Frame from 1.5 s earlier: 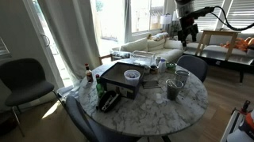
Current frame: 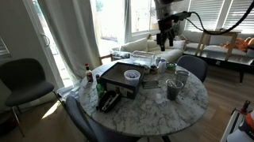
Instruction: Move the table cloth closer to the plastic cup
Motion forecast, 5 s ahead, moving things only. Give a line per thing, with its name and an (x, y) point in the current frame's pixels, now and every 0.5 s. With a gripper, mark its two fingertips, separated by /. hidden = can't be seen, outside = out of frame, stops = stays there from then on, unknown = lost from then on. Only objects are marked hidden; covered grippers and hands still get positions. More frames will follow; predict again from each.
grey and white patterned cloth: (142, 68) (142, 68) (142, 68) (142, 68) (142, 68) (142, 68) (142, 68) (142, 68) (142, 65) (142, 62) (144, 51)
gripper: (172, 46)/(165, 51) (152, 50)/(143, 51) (152, 47)/(143, 47) (152, 48)/(143, 48) (150, 53)/(141, 53) (148, 61)/(138, 60) (149, 63)/(140, 63) (148, 68)/(144, 68) (146, 66)/(146, 66) (144, 55)/(144, 55) (147, 40)/(146, 40)

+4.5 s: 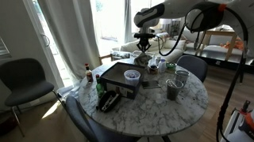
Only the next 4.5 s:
grey and white patterned cloth: (142, 62) (145, 51) (151, 46) (161, 50) (164, 61) (159, 72) (150, 77) (150, 80) (152, 82) (153, 82)
gripper: (144, 54)/(144, 54) (147, 39)/(146, 39) (156, 35)/(155, 35) (166, 38)/(165, 38) (169, 47)/(168, 47) (164, 59)/(163, 59) (153, 67)/(152, 67) (152, 72)/(152, 72) (159, 75)/(158, 75) (157, 67)/(152, 69)

